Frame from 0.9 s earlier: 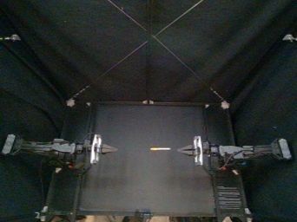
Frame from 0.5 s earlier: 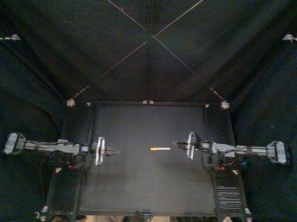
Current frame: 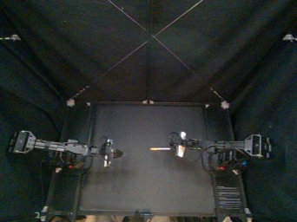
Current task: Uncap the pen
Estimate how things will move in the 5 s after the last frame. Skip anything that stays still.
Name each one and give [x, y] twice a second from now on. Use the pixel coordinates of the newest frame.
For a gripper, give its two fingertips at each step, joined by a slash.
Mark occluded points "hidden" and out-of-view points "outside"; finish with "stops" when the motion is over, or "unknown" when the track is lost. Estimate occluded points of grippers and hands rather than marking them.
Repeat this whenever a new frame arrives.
white pen body: [162, 149] [162, 149] [162, 149] [160, 146] [151, 145] [149, 147] [147, 148] [147, 147] [148, 147] stops
yellow pen cap: [154, 149] [154, 149] [154, 149] [150, 145] [141, 144] [138, 147] [136, 148] [135, 147] [132, 146] [128, 146] [125, 146]
robot's left gripper: [124, 155]/[124, 155] [125, 152]/[124, 158] [126, 147]/[125, 158] [126, 142]/[126, 152] [132, 142]/[132, 152] [134, 142]/[135, 152] [137, 143]/[137, 152] [137, 144]/[137, 151] [134, 145]/[135, 149] [127, 144]/[127, 148] [125, 144]/[125, 148]
robot's right gripper: [172, 150]/[172, 149] [170, 155]/[171, 147] [171, 156]/[172, 149] [166, 152]/[167, 149] [158, 152]/[158, 148] [156, 154]/[155, 150] [154, 155]/[153, 151] [154, 154]/[153, 150] [155, 154]/[155, 149] [161, 153]/[161, 148] [160, 152]/[161, 148]

